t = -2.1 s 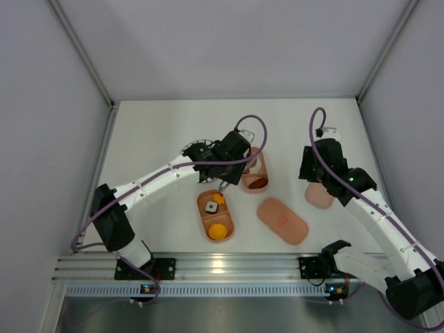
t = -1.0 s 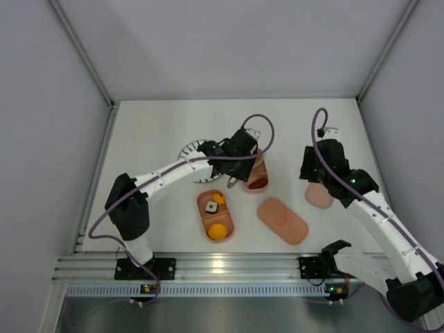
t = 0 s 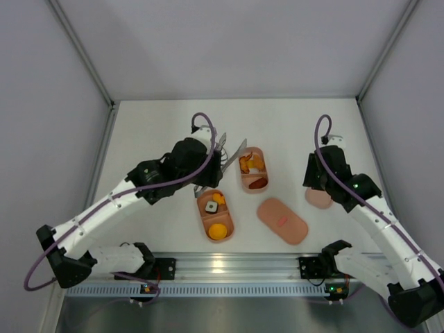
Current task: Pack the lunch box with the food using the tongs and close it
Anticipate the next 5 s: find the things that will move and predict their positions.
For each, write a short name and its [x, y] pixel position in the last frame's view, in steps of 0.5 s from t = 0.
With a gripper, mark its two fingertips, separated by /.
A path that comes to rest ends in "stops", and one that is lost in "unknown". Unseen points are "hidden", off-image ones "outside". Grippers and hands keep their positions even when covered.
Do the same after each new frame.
metal tongs: [218, 165] [204, 182] [186, 180] [156, 161] [149, 162] [153, 167] [155, 171] stops
robot's left gripper: [207, 171]/[221, 175] [195, 189]/[209, 193] [175, 188]/[192, 189] [152, 170]/[165, 163] [146, 179]/[158, 170] [155, 188]/[168, 176] [152, 172]/[166, 160] [153, 162]/[168, 151] [160, 163]/[174, 154] stops
robot's right gripper: [307, 177]/[319, 179] [307, 183]/[321, 186] [302, 187]/[316, 191] [292, 186]/[306, 188] [290, 188]/[303, 190] [290, 188]/[303, 190] [292, 188]/[306, 190] [291, 201]/[304, 204] [290, 210]/[301, 214] [288, 212]/[299, 215] [285, 215]/[290, 216]

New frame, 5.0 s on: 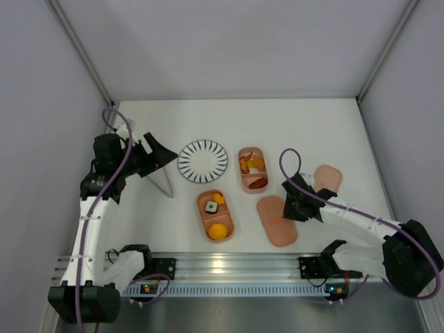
pink lid with red tab: [277, 221] [275, 221] [272, 220] [270, 219] [269, 216] [265, 214] [259, 219] stops
robot's left gripper: [162, 163]/[177, 155] [165, 165]/[180, 157] [166, 169]/[181, 162] [166, 173]/[181, 166] [166, 178]/[181, 173] [167, 182]/[182, 176] [171, 187]/[186, 183] [197, 206]/[214, 208] [202, 203]/[219, 205] stops
robot's right gripper: [285, 215]/[290, 216] [284, 218]/[288, 219] [284, 218]/[287, 219] [284, 220]/[284, 221] [284, 217]/[284, 217] [275, 203]/[275, 203] [272, 202]/[274, 203] [277, 216]/[283, 217] [271, 216]/[278, 217] [270, 215]/[273, 216] [272, 216]/[272, 216]

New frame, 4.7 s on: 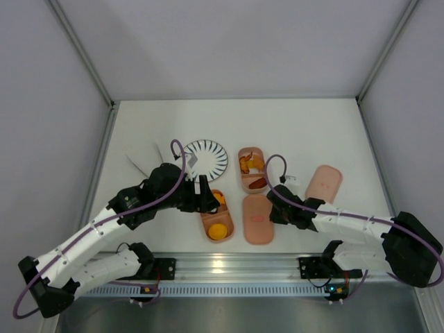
robot's left gripper: [202, 203]/[219, 204] [202, 203]/[219, 205] [216, 215]/[233, 220] [237, 210]/[256, 215] [238, 206]/[256, 209] [239, 210]/[255, 213] [242, 214]/[257, 216] [244, 215]/[254, 217] [245, 216]/[251, 217] [245, 221]/[248, 221] [245, 221]/[247, 221]
robot's right gripper: [271, 215]/[272, 215] [273, 214]/[273, 214] [277, 214]/[278, 215] [285, 214]/[286, 215] [286, 220]/[288, 221] [277, 218]/[281, 219] [270, 218]/[275, 220] [267, 217]/[273, 220] [269, 218]/[272, 220] stops

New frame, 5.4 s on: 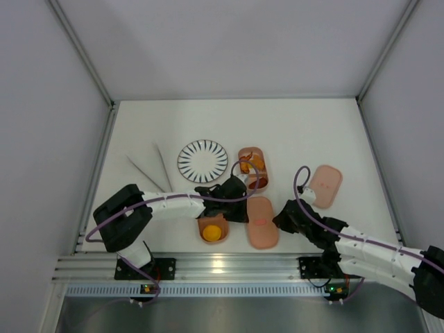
pink lid with red tab: [262, 223] [263, 222] [261, 221] [258, 222] [267, 222] [263, 218] [249, 210] [229, 210] [212, 215] stops
robot's left gripper: [247, 221]/[249, 221] [249, 217]/[250, 218] [248, 218]/[249, 219] [244, 218]/[245, 219] [253, 215]/[254, 215] [250, 214]/[250, 214] [232, 201]/[233, 201] [210, 205]/[210, 205] [195, 214]/[196, 214] stops
robot's right gripper: [273, 219]/[275, 219] [276, 220]/[277, 221] [275, 219]/[275, 219] [270, 213]/[270, 213] [259, 205]/[259, 205] [251, 196]/[251, 196] [255, 195]/[255, 195] [256, 197]/[256, 197] [253, 202]/[253, 202] [251, 204]/[251, 204] [250, 205]/[250, 205]

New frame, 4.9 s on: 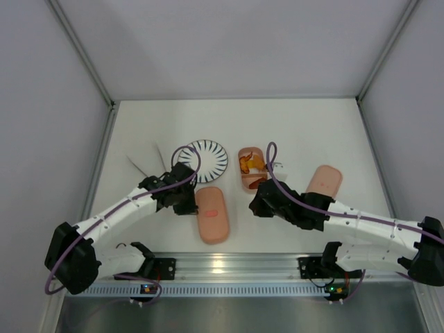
robot's left gripper: [196, 213]/[197, 212] [197, 212]/[197, 212] [195, 213]/[198, 212] [192, 211]/[196, 210] [189, 211]/[194, 210] [188, 212]/[193, 211] [188, 211]/[193, 210] [188, 211]/[193, 210] [187, 211]/[193, 210] [188, 211]/[192, 210] [184, 222]/[184, 222]
robot's right gripper: [250, 205]/[250, 205] [251, 206]/[251, 206] [250, 207]/[250, 207] [240, 207]/[240, 207] [229, 201]/[232, 201] [225, 198]/[228, 198] [226, 197]/[229, 196] [228, 199]/[231, 199] [227, 201]/[229, 201] [224, 199]/[226, 199] [223, 199]/[226, 199]

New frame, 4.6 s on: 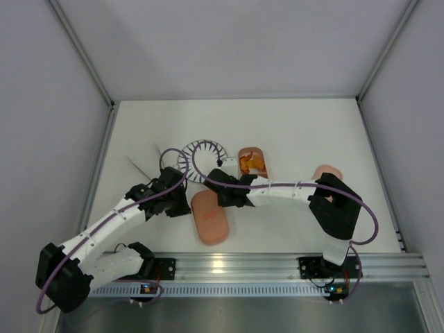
robot's left gripper: [188, 212]/[190, 212] [185, 222]/[185, 222] [193, 213]/[193, 213] [196, 208]/[196, 208] [198, 204]/[198, 204] [197, 201]/[197, 201] [195, 204]/[195, 204] [195, 205]/[195, 205] [195, 207]/[195, 207] stops
robot's right gripper: [223, 199]/[226, 199] [223, 199]/[226, 199] [224, 199]/[226, 199] [229, 202]/[231, 202] [235, 198]/[239, 198] [231, 201]/[237, 201] [228, 207]/[234, 207] [224, 209]/[230, 208] [226, 208]/[227, 208] [225, 209]/[226, 209] [225, 209]/[230, 209]

